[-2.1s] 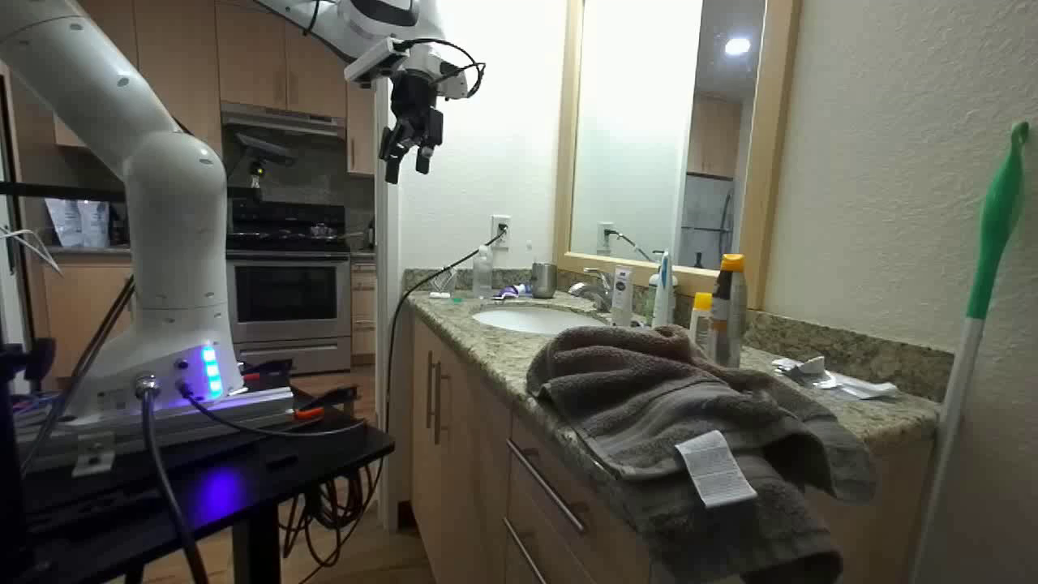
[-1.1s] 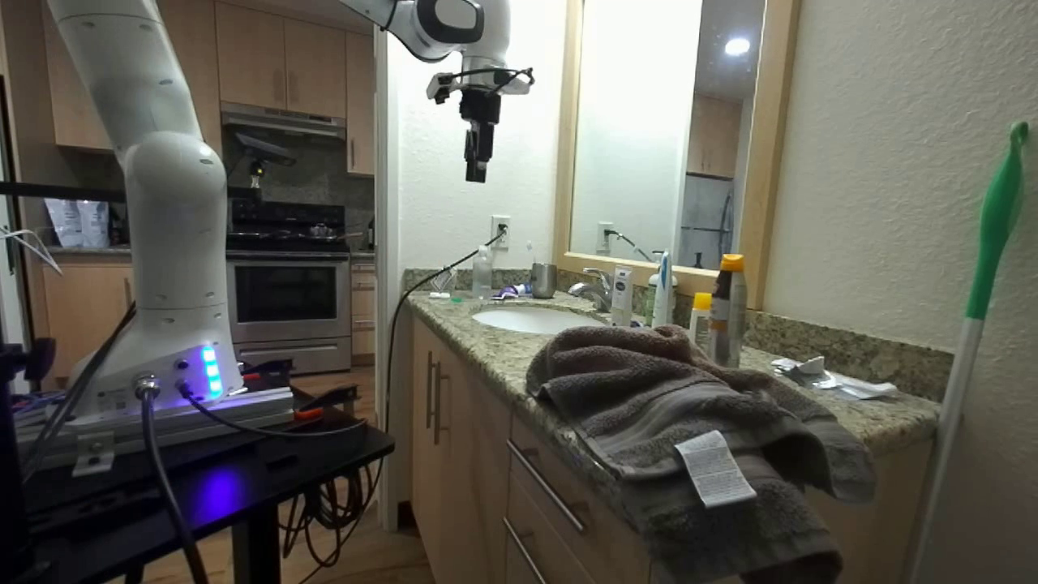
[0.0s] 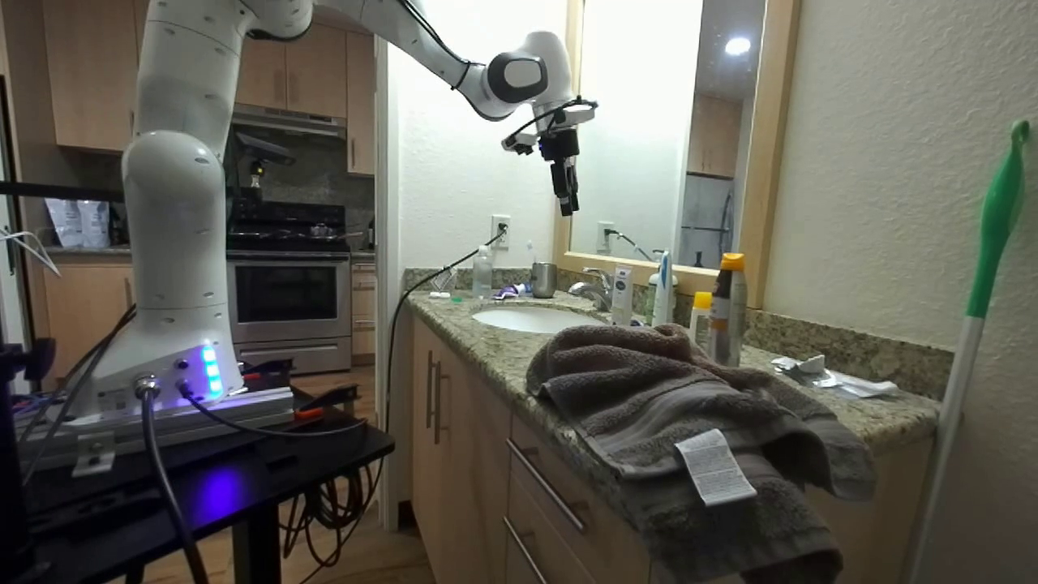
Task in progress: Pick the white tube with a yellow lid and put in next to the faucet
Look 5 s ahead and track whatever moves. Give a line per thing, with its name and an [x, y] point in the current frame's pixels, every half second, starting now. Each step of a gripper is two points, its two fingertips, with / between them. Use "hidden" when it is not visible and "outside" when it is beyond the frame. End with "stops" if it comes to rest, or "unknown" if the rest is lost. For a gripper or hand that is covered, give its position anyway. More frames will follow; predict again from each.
gripper: [569, 216]/[573, 212] [584, 214]/[595, 212] [603, 230]/[626, 231] [599, 241]/[625, 242] [619, 261]/[653, 254] [611, 267]/[647, 264] [605, 275]/[640, 272] [601, 282]/[636, 278] [606, 280]/[642, 276] [603, 288]/[639, 286] [615, 292]/[632, 290]

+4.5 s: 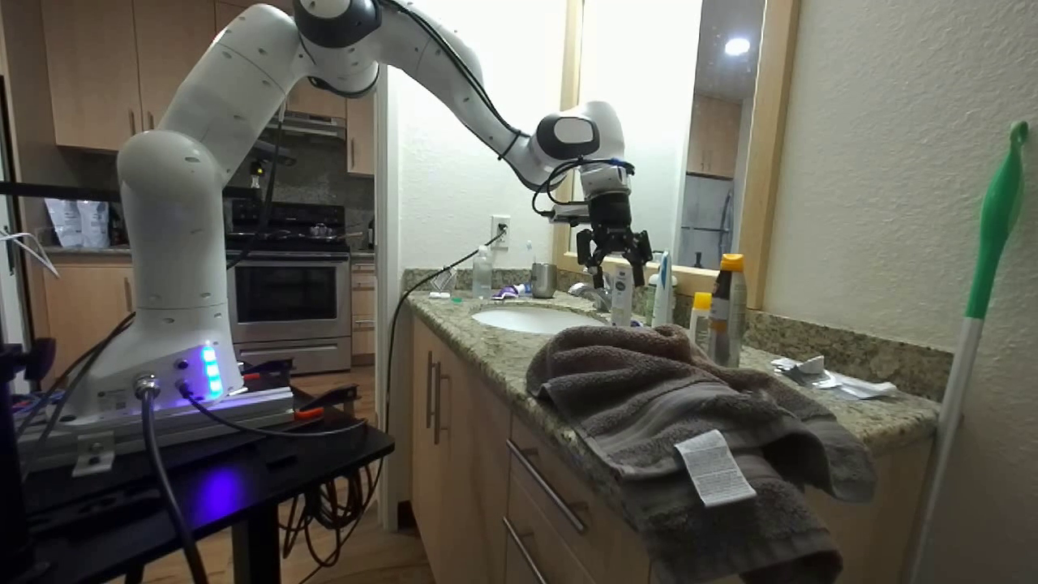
white tube with yellow lid: [620, 300] [623, 301] [626, 302] [627, 271] [609, 231] [577, 225] [543, 224] [537, 206] [530, 189] [530, 190] [534, 204]
gripper: [602, 288]/[639, 286] [614, 292]/[632, 290] [626, 289]/[629, 288] [627, 253]/[629, 253] [611, 207]/[612, 207] [579, 220]/[579, 220] [541, 208]/[542, 208] [522, 191]/[522, 191] [524, 169]/[524, 169] [529, 179]/[529, 179] [525, 192]/[525, 192]

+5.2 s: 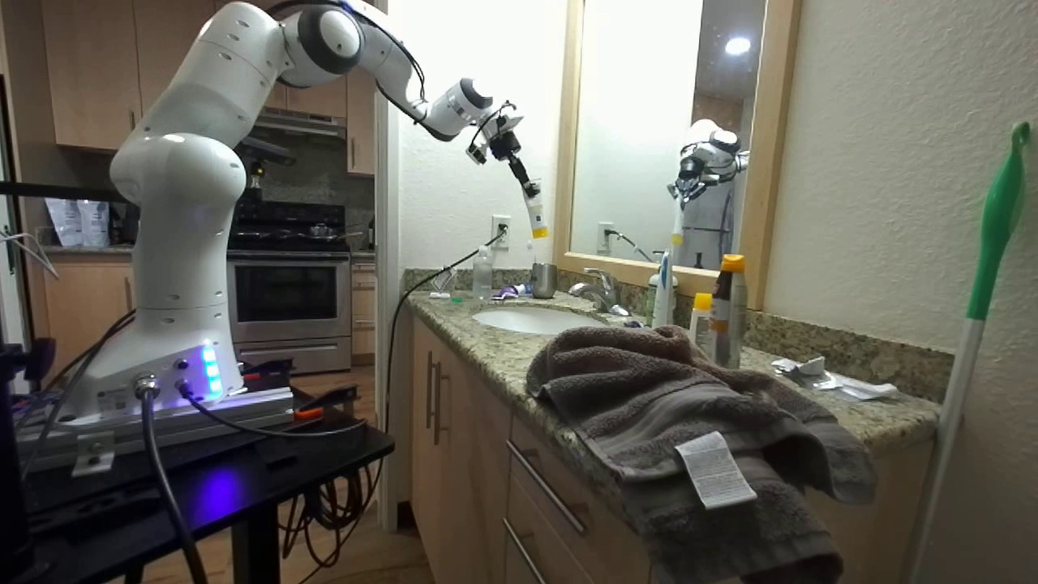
white tube with yellow lid: [535, 209] [540, 215] [545, 224] [551, 233] [556, 242] [555, 251] [555, 259] [555, 264] stops
gripper: [532, 196]/[532, 196] [538, 200]/[538, 200] [540, 222]/[540, 222] [553, 226]/[553, 226] [555, 230]/[555, 230] [549, 243]/[550, 243] [556, 248]/[557, 248] [555, 258]/[556, 258] stops

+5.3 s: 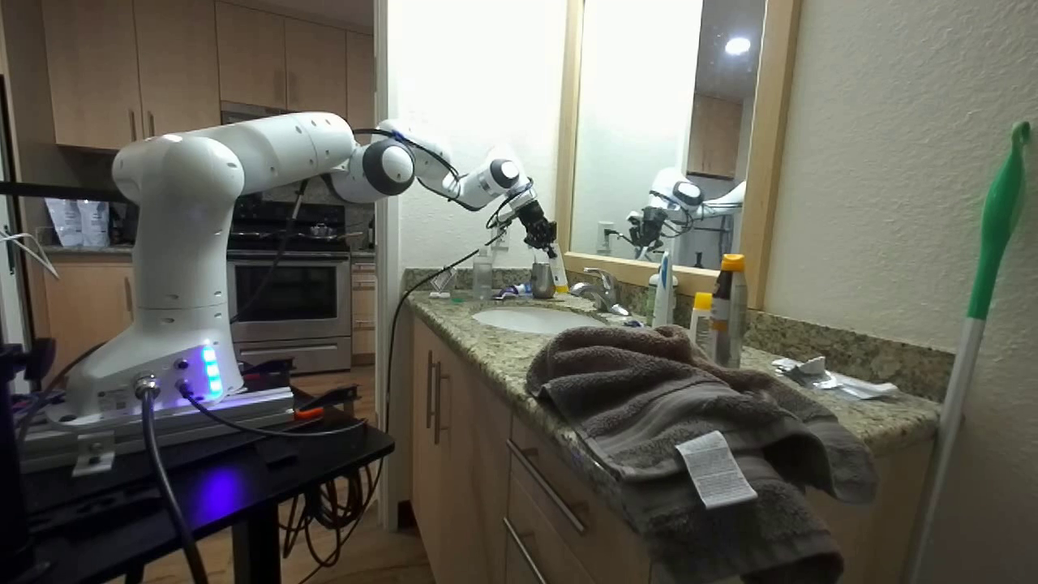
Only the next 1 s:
white tube with yellow lid: [556, 269] [559, 283] [569, 300]
gripper: [553, 257]/[553, 257] [553, 278]/[562, 273] [542, 278]/[562, 269]

